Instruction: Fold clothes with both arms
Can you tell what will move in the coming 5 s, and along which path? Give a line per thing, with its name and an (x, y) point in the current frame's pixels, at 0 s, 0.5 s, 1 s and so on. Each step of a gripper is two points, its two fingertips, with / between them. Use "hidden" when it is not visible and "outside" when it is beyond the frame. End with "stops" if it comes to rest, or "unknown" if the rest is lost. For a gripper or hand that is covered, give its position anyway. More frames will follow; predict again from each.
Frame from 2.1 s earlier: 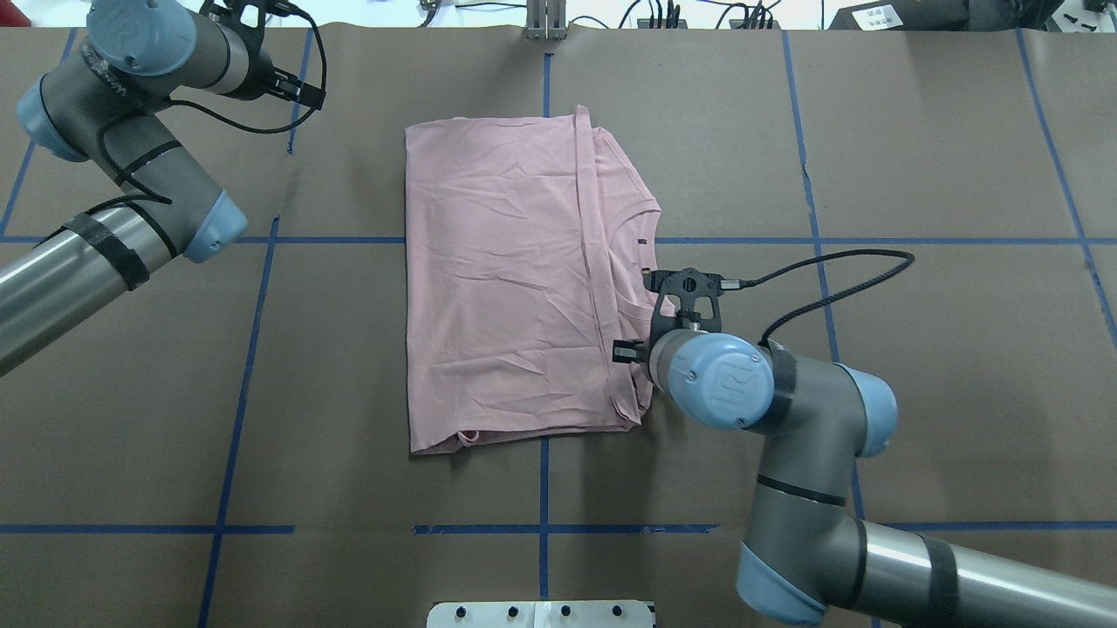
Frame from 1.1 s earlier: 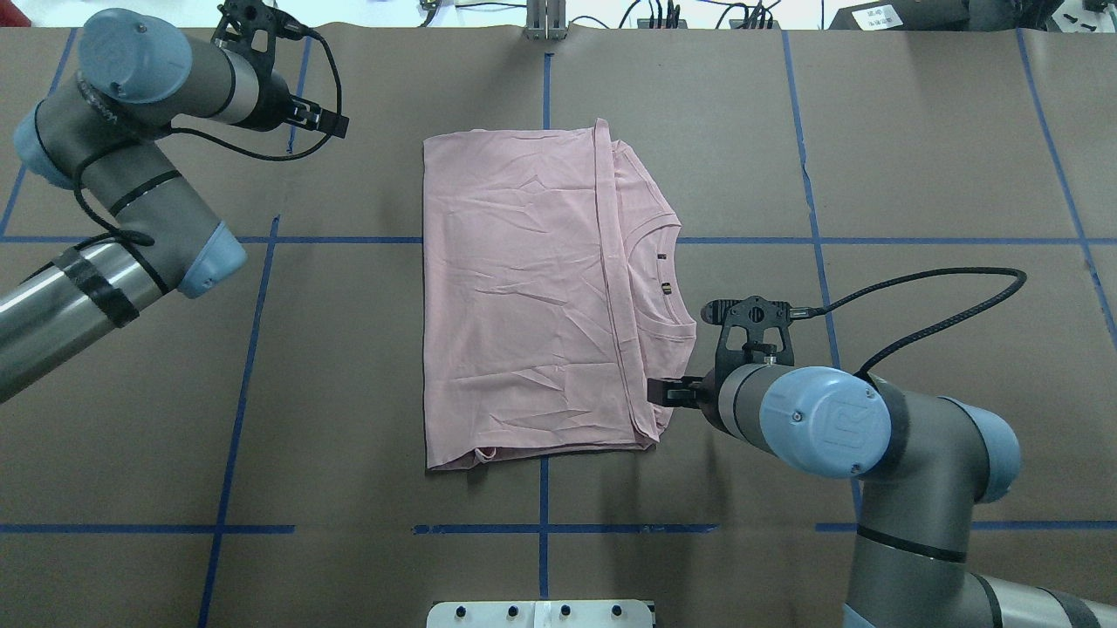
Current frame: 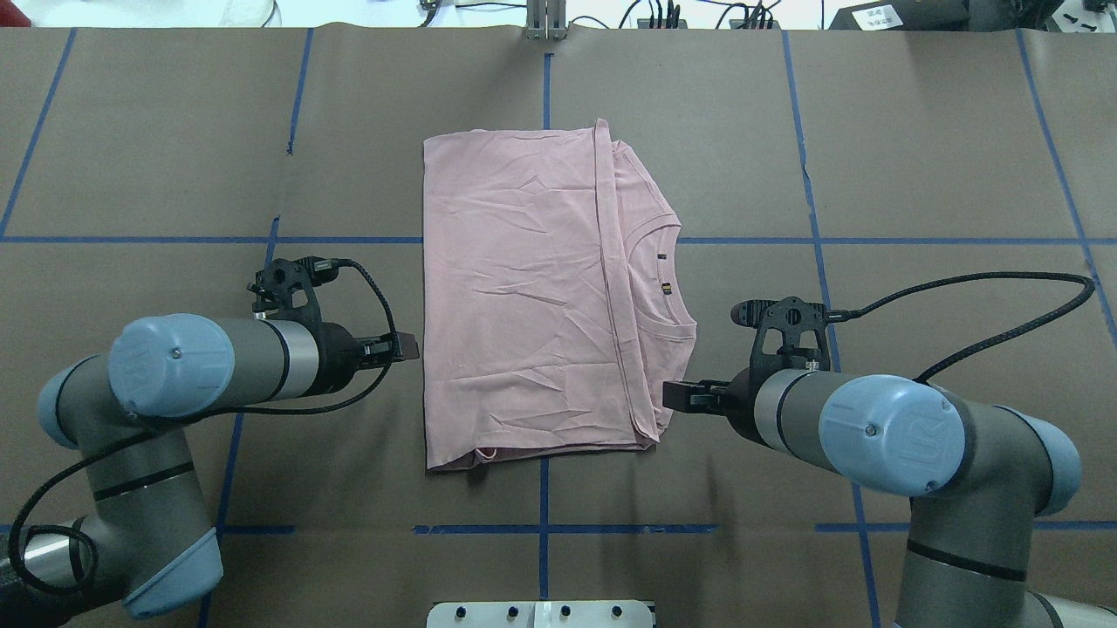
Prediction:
robot's left gripper: (380, 358)/(417, 350) (398, 405)/(438, 397) (415, 425)/(451, 419) (421, 442)/(456, 437) (424, 449)/(456, 445) (427, 457)/(455, 453) (431, 463)/(455, 460) (442, 463)/(443, 463) stops
robot's right gripper: (675, 390)/(744, 392) (675, 390)/(743, 392) (675, 389)/(743, 391) (675, 389)/(744, 391) (675, 389)/(744, 391) (676, 389)/(745, 391) (676, 389)/(745, 391) (673, 391)/(742, 393) (629, 391)/(683, 400) (625, 409)/(670, 415) (631, 411)/(665, 415)

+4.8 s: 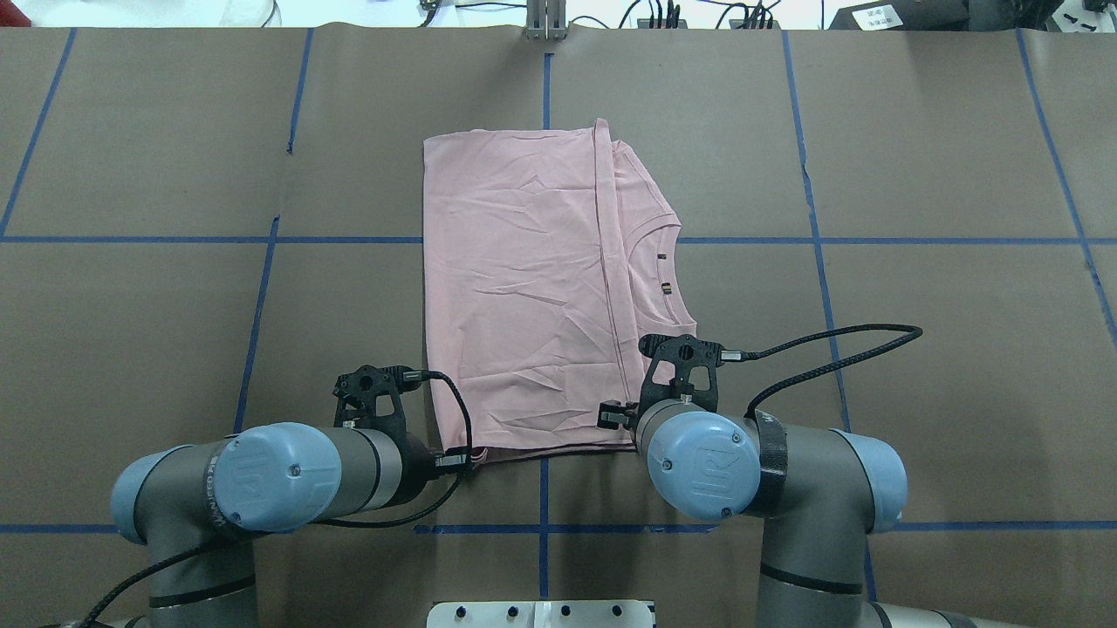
pink shirt: (548, 297) (548, 297) (548, 297) (548, 297) (548, 297) (548, 297) (548, 297) (548, 297) (548, 297) (547, 309) (542, 358)
robot's left gripper: (451, 462)/(452, 462) (449, 462)/(450, 462) (449, 461)/(450, 461) (450, 461)/(450, 461) (450, 461)/(451, 461) (450, 462)/(451, 462) (450, 462)/(451, 462) (450, 461)/(450, 461) (451, 461)/(452, 461) (453, 461)/(454, 461) (419, 492)/(420, 492)
robot's right gripper: (629, 411)/(667, 416) (634, 411)/(664, 415) (635, 412)/(664, 416) (635, 411)/(658, 414) (644, 409)/(653, 410) (630, 407)/(672, 412) (631, 412)/(671, 417) (633, 411)/(658, 415) (642, 409)/(646, 410) (638, 406)/(642, 407) (653, 431)/(658, 431)

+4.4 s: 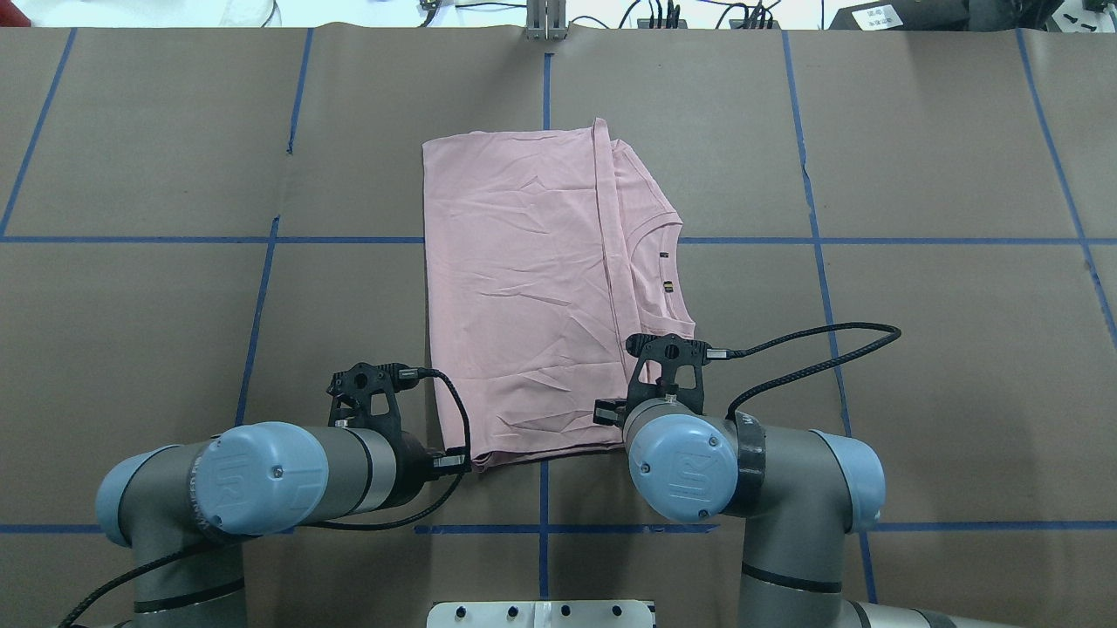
pink shirt: (548, 298) (543, 347) (539, 389) (541, 350) (546, 340) (546, 328) (546, 319) stops
robot's left gripper: (453, 462)/(454, 461) (433, 480)/(434, 480) (395, 497)/(397, 497) (398, 350)/(399, 350) (407, 272)/(408, 272) (408, 266)/(409, 266) (383, 231)/(398, 233) (287, 151)/(352, 170) (60, 45)/(135, 91) outside outside
robot's right gripper: (639, 407)/(643, 408) (645, 421)/(649, 422) (667, 444)/(672, 445) (647, 355)/(652, 355) (618, 286)/(622, 287) (609, 259)/(612, 259) (604, 225)/(634, 225) (620, 178)/(688, 173) (794, 135)/(874, 116) (1107, 204)/outside outside

